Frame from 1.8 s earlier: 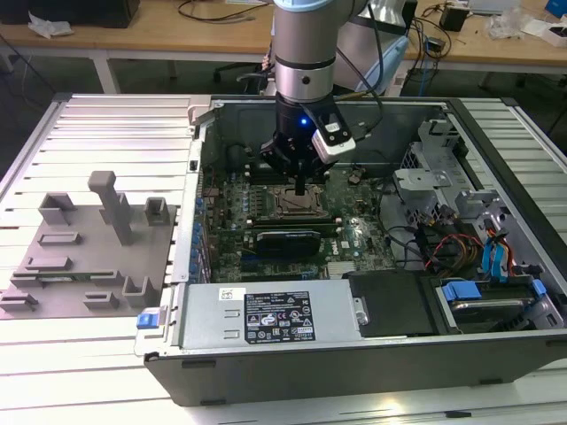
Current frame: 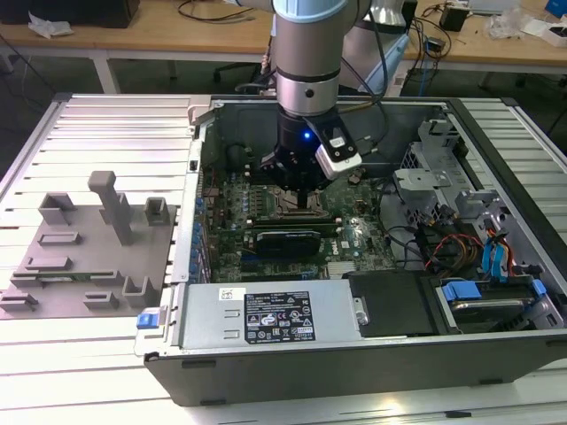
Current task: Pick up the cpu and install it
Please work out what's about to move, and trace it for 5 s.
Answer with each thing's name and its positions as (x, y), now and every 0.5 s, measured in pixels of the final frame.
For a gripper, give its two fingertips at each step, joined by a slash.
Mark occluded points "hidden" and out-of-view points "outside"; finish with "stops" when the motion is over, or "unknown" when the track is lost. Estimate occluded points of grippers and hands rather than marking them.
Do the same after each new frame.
gripper: (302, 207)/(301, 207) (300, 207)/(299, 207) (299, 207)/(299, 207) (299, 207)/(299, 207) (297, 207)/(297, 207) (292, 208)/(291, 208) (289, 208)/(288, 208) (286, 209)/(286, 209) (284, 212)/(284, 212) (279, 214)/(278, 214) (278, 216)/(278, 216)

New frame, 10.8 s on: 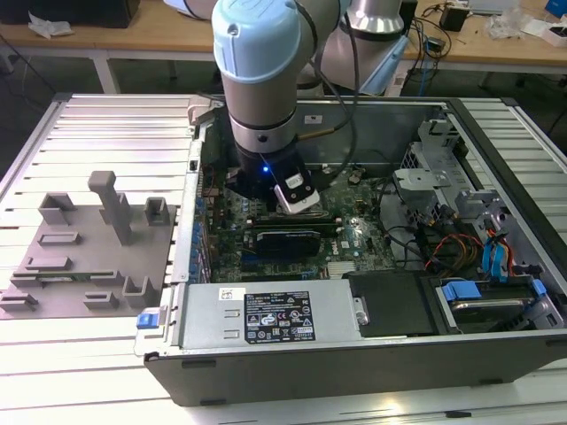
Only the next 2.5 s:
gripper: (272, 208)/(271, 209) (285, 208)/(284, 208) (301, 207)/(300, 207) (302, 202)/(302, 202) (302, 197)/(301, 197) (302, 194)/(301, 194)

